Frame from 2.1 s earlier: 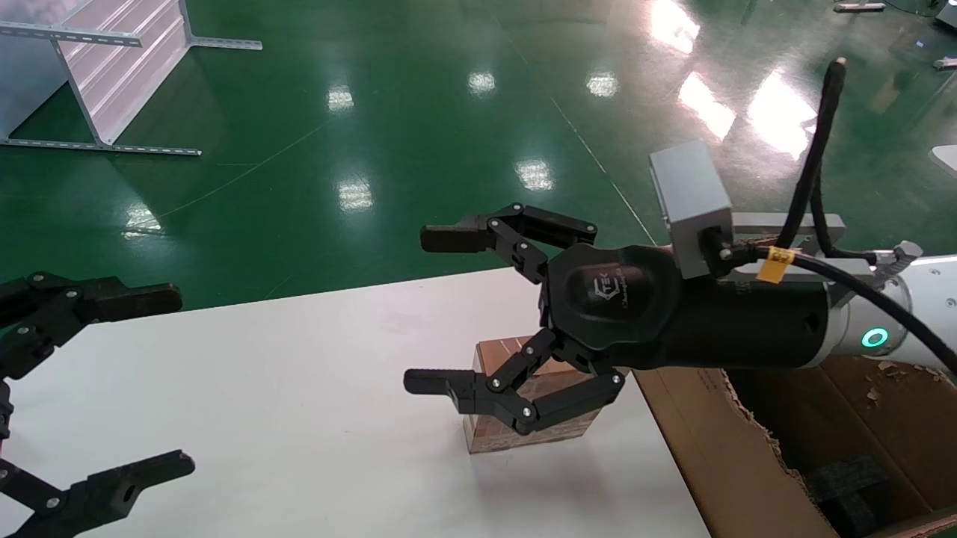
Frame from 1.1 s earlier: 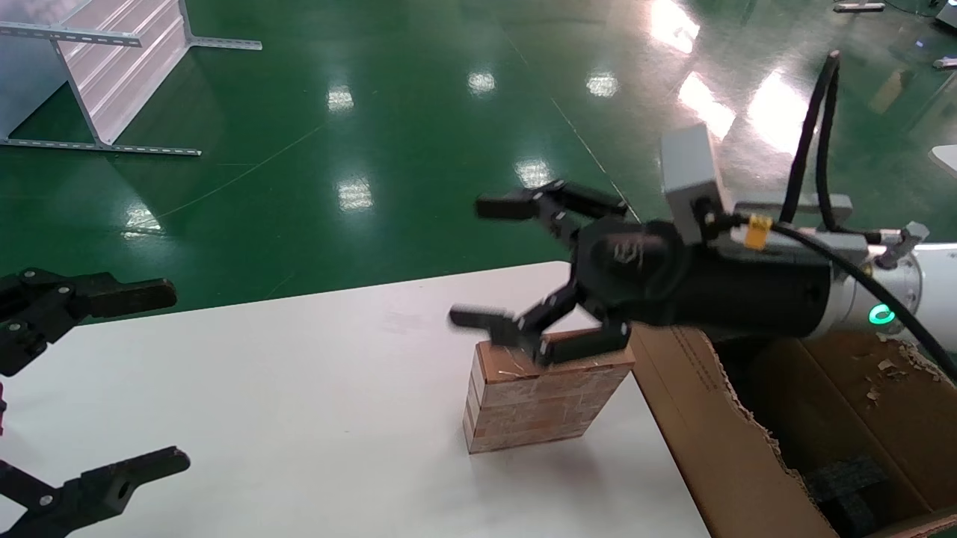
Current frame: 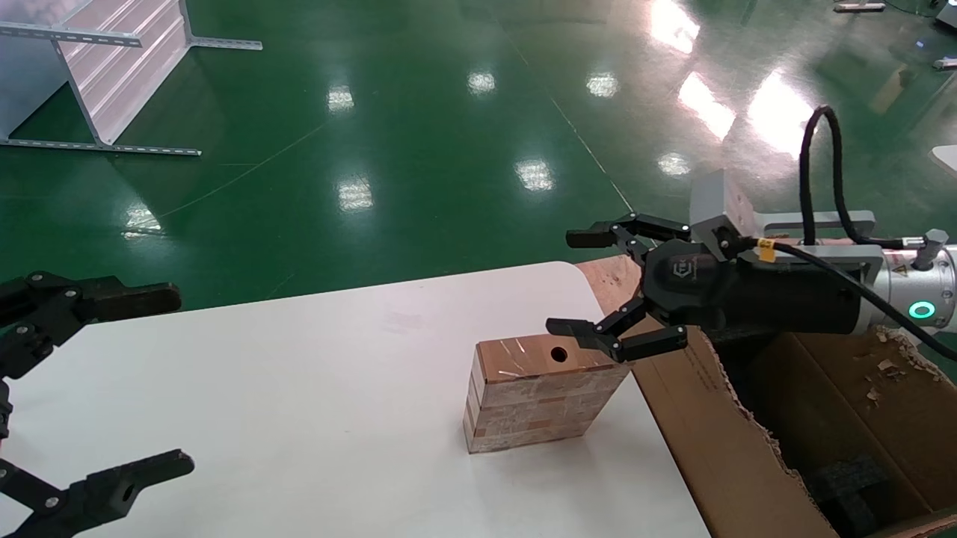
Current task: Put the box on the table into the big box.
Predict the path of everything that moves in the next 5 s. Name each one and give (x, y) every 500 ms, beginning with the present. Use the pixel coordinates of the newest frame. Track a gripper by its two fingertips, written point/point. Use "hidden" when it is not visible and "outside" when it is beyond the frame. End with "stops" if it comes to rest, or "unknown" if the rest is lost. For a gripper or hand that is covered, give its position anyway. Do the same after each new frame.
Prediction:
robot's right gripper: (546, 321)/(561, 252) (540, 330)/(552, 259) (564, 342)/(572, 274) (560, 361)/(567, 298) (562, 376)/(565, 311) (561, 389)/(562, 323) (565, 397)/(565, 332) stops

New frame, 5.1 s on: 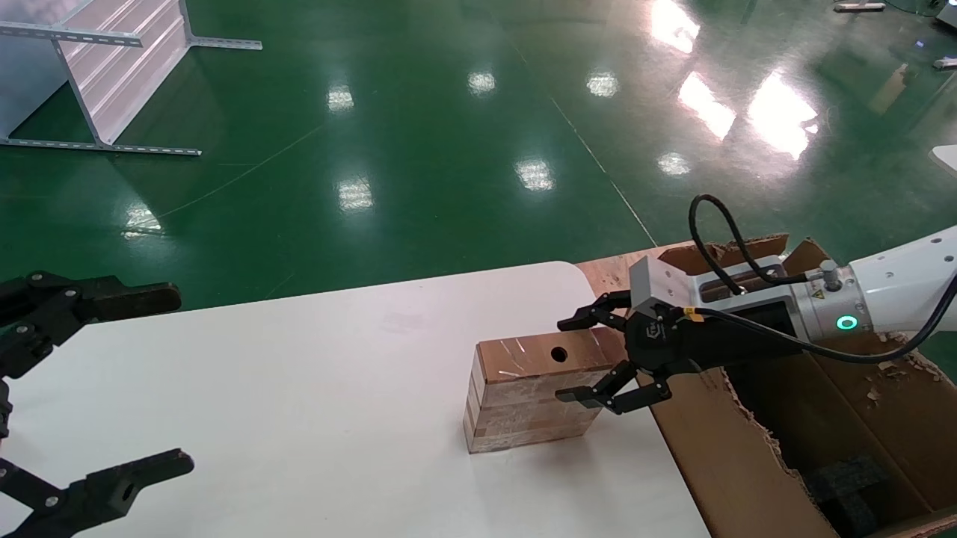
small brown cardboard box: (543, 392) (545, 391) (548, 391) (550, 342) (652, 195) (833, 155) (867, 280) (866, 333) (870, 365) (864, 373) (853, 375)
robot's left gripper: (85, 456)/(82, 309) (85, 456)/(82, 309) (86, 455)/(83, 310) (99, 437)/(95, 319) (117, 403)/(113, 341) (122, 378)/(120, 361) stops
robot's right gripper: (560, 393)/(560, 337) (555, 385)/(555, 349) (553, 382)/(554, 354) (555, 349)/(557, 321) (669, 140)/(681, 111) (865, 128)/(889, 109) (899, 237)/(922, 230) (916, 273)/(942, 267) (906, 305)/(933, 301) (890, 326)/(917, 323) (870, 335)/(896, 331)

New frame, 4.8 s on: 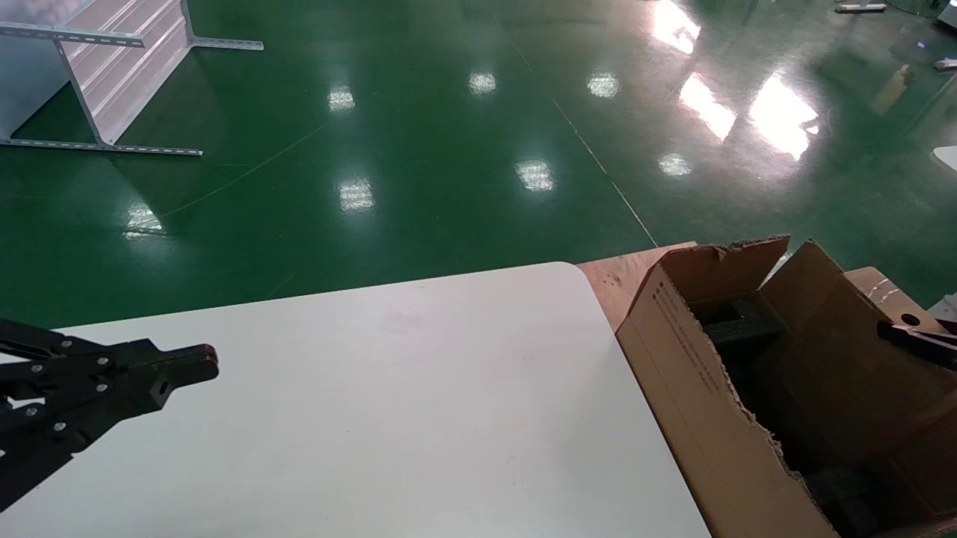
small brown cardboard box: (860, 378) (842, 369) (837, 360) (845, 370) (846, 379) (849, 389) (824, 402) (791, 414) stops
robot's left gripper: (122, 373)/(121, 366) (122, 373)/(121, 366) (122, 373)/(121, 366) (122, 373)/(121, 366) (122, 373)/(121, 366) (122, 373)/(121, 366) (122, 373)/(121, 366) (121, 381)/(120, 357) (112, 413)/(108, 333) (94, 443)/(90, 315) (85, 455)/(81, 309)
robot's right gripper: (880, 336)/(906, 332) (853, 320)/(877, 316) (847, 313)/(871, 308) (857, 323)/(881, 319) (857, 342)/(880, 338) (859, 360)/(882, 356) (859, 364)/(882, 360) (856, 366)/(888, 360) (800, 298)/(845, 286) (742, 198)/(793, 173) (706, 185)/(754, 157)

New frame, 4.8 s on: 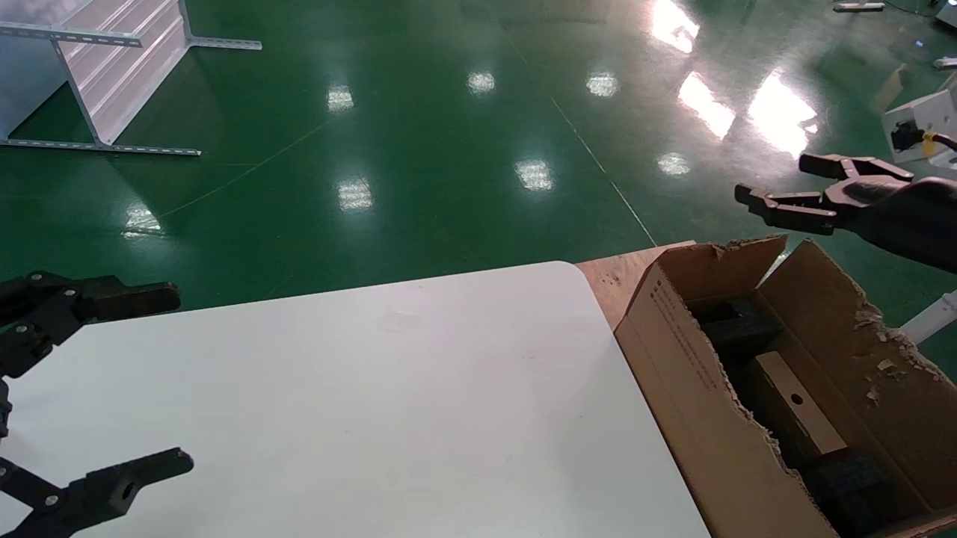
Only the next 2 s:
robot's right gripper: (733, 183)/(785, 157) (645, 184)/(688, 150) (534, 207)/(568, 156) (448, 267)/(473, 191) (397, 372)/(409, 257)

